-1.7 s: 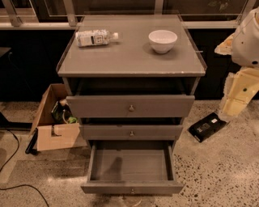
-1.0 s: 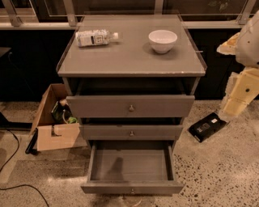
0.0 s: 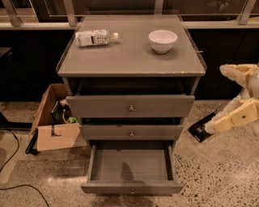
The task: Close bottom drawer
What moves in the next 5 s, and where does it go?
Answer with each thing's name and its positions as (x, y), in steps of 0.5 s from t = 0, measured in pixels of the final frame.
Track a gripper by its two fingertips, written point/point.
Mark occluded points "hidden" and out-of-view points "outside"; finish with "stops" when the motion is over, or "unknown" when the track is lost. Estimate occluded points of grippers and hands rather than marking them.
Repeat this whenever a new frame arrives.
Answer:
robot gripper with yellow fingers: (221, 68)/(206, 129) (220, 73)/(204, 134) (219, 79)/(201, 139) (217, 86)/(198, 144) (214, 98)/(199, 154) (211, 109)/(200, 163) (206, 118)/(197, 158) (199, 128)/(195, 146) (194, 139)/(194, 142) (190, 147)/(190, 149) (187, 154)/(187, 156)

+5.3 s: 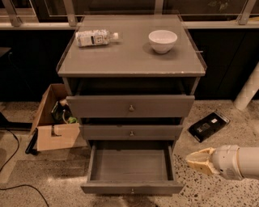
robot gripper with yellow fingers: (186, 158)/(186, 160) (185, 163)/(185, 165) (184, 168)/(184, 171) (180, 174)/(180, 176) (179, 177)/(179, 179) (176, 180)/(176, 183) (172, 184)/(172, 186) (171, 185)/(171, 187) (170, 186)/(170, 189) (168, 187)/(168, 190) (166, 189)/(166, 192)

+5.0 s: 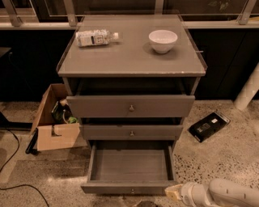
robot gripper with yellow fingers: (166, 189)/(166, 192) (165, 190)/(165, 193) (164, 191)/(164, 193) (162, 191)/(162, 194) (159, 192)/(159, 194) (158, 193)/(158, 196) (155, 194)/(156, 196) (155, 194)/(155, 197) (154, 194)/(154, 197) (152, 192)/(153, 194) (151, 188)/(151, 190)

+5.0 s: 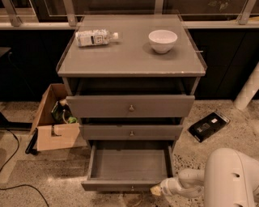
grey wooden drawer: (132, 166) (132, 163) (132, 160) (132, 157) (132, 156) (132, 154) (132, 154) (132, 154) (132, 153) (131, 152) (132, 149)
robot gripper with yellow fingers: (151, 188)/(151, 190) (151, 184)/(151, 186) (150, 179)/(151, 181) (150, 173)/(150, 175) (150, 169)/(150, 171) (150, 166)/(150, 168) (151, 167)/(151, 169) (151, 167)/(151, 169) (151, 167)/(151, 169) (150, 165)/(151, 167) (148, 158)/(149, 160)

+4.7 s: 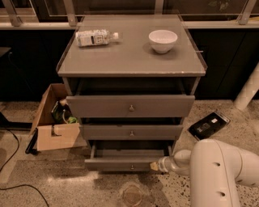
grey wooden drawer: (132, 151) (132, 148) (132, 148) (132, 148) (132, 148) (132, 148) (132, 147) (132, 146) (132, 144) stops
robot gripper with yellow fingers: (150, 164)/(151, 166) (147, 155)/(148, 157) (146, 153)/(147, 155) (150, 158)/(151, 160) (152, 162)/(152, 164) (151, 164)/(152, 166) (150, 162)/(151, 164) (149, 157)/(149, 159) (147, 154)/(148, 156) stops

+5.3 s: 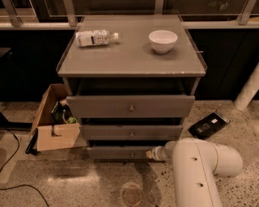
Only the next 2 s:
robot gripper with yellow fingers: (146, 152)/(146, 154) (146, 150)/(147, 152) (146, 149)/(147, 152) (145, 153)/(145, 155) (142, 159)/(143, 161)

